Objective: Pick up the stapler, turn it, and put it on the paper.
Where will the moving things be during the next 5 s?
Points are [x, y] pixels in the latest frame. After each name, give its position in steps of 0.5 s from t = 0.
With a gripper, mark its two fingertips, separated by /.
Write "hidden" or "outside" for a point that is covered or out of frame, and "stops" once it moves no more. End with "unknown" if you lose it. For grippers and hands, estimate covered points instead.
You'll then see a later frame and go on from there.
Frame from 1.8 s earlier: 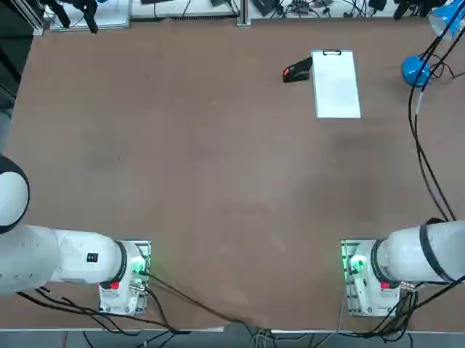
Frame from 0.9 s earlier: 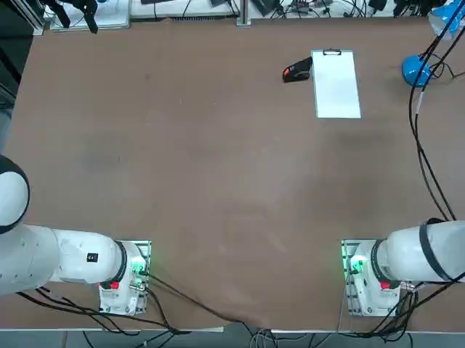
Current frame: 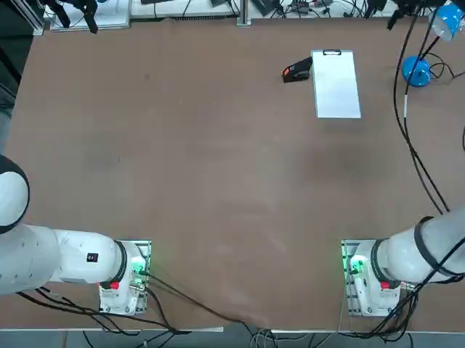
right gripper: [389, 29]/[367, 17] [364, 34]/[347, 18] [342, 44]/[328, 25] [322, 54]/[312, 35] [309, 61]/[303, 41] [307, 67]/[302, 46] [306, 70]/[301, 52] [306, 72]/[300, 55] [305, 72]/[300, 59] stops

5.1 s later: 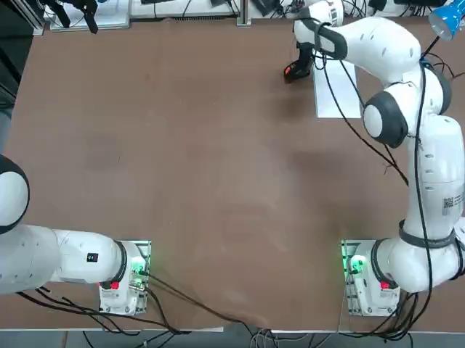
black stapler: [299, 68] [307, 52] [325, 55] [334, 61] [335, 70] [338, 73] stops
right gripper: [305, 70]/[301, 61] [314, 51]/[307, 46] [331, 52]/[323, 49] [340, 57]/[331, 55] [340, 66]/[331, 66] [341, 70]/[332, 69] [341, 72]/[332, 71] [341, 73]/[331, 72] [341, 73]/[331, 72] [341, 75]/[331, 73] [344, 73]/[329, 71]

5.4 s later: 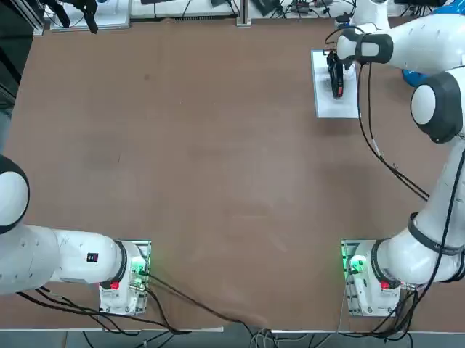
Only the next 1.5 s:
right gripper: [347, 71]/[328, 70] [354, 52]/[335, 53] [375, 23]/[353, 26] [401, 15]/[375, 15]

